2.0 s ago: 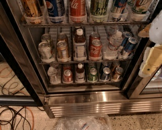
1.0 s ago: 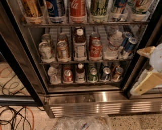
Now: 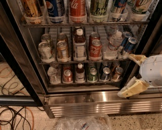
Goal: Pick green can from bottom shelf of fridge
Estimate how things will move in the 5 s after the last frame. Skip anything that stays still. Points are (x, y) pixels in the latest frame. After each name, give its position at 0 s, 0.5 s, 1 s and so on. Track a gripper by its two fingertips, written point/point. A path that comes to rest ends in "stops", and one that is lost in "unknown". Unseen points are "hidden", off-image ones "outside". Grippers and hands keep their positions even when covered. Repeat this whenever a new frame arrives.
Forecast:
robot gripper: (119, 95)/(129, 56) (110, 94)/(124, 60) (103, 96)/(122, 70) (102, 92)/(127, 74) (97, 88)/(123, 72) (93, 88)/(119, 72) (89, 88)/(115, 73) (84, 89)/(110, 77) (83, 91)/(108, 81) (82, 92)/(106, 84) (81, 92)/(104, 84)

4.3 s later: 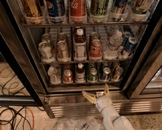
robot gripper: (83, 92)/(106, 84) (81, 92)/(105, 84) (80, 91)/(103, 84) (79, 91)/(102, 84) (80, 89)/(103, 82) (82, 86)/(103, 80) (85, 83)/(99, 79) (83, 85)/(101, 80) (83, 84)/(102, 78) (84, 81)/(100, 76) (86, 78)/(99, 74)

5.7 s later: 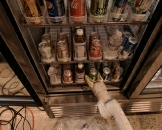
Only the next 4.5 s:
green soda can: (93, 75) (93, 75) (93, 75) (93, 75) (94, 74) (96, 72) (97, 72) (99, 74) (101, 76) (102, 79)
robot gripper: (86, 75)/(99, 73) (86, 74)/(98, 72) (87, 73)/(98, 72) (87, 73)/(98, 72) (88, 72)/(99, 71) (89, 71)/(101, 70) (91, 71)/(103, 69) (93, 73)/(105, 70) (94, 77)/(107, 72) (95, 80)/(108, 74)

